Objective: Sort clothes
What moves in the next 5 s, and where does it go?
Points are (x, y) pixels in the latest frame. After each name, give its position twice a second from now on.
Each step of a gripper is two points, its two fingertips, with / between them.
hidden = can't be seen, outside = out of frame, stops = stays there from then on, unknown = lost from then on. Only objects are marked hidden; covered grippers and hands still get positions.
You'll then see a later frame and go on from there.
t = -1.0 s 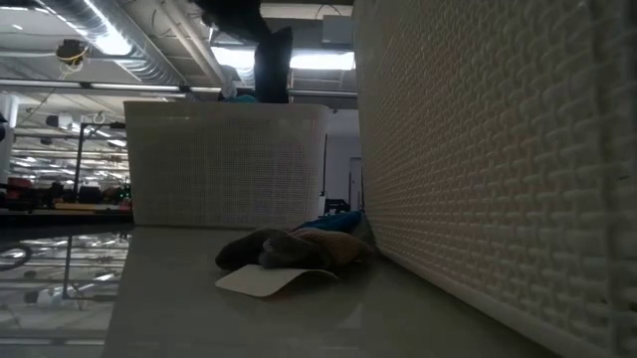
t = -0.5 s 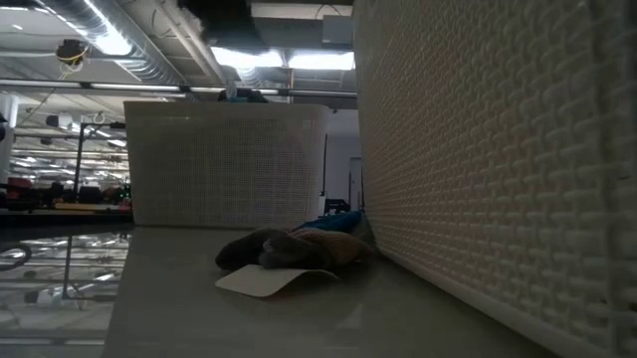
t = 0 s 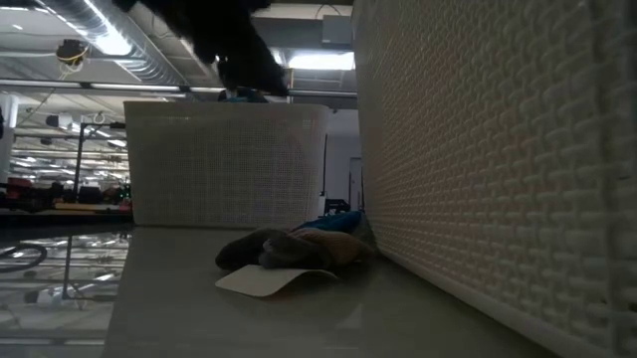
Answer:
multicolored socks with paper tag: (293, 250) (293, 250) (282, 234) (285, 144) (286, 64) (282, 92) hidden hidden hidden hidden hidden
robot's left gripper: (287, 89)/(282, 74) (316, 206)/(318, 206) (315, 234)/(314, 235) (300, 71)/(300, 71) (281, 12)/(282, 12) (278, 57)/(283, 57) (242, 32)/(246, 29) (203, 46)/(203, 40) (203, 78)/(202, 71) (188, 85)/(186, 81) (171, 105)/(171, 104)
robot's right gripper: (428, 18)/(425, 1) (428, 17)/outside (428, 18)/(425, 0) (428, 18)/(425, 0) (427, 18)/(426, 0) (427, 17)/(426, 0) (430, 7)/outside outside (467, 27)/(467, 27) (499, 60)/(499, 60) (501, 82)/(500, 82)

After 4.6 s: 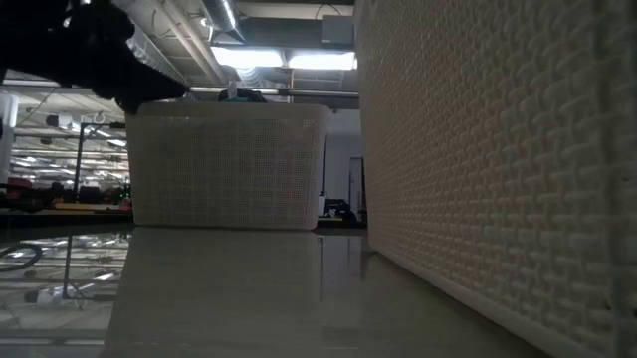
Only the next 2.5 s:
robot's left gripper: (184, 90)/(183, 87) (170, 103)/(169, 103) stops
robot's right gripper: (501, 68)/(500, 68) (501, 81)/(501, 81) (499, 94)/(499, 94) stops

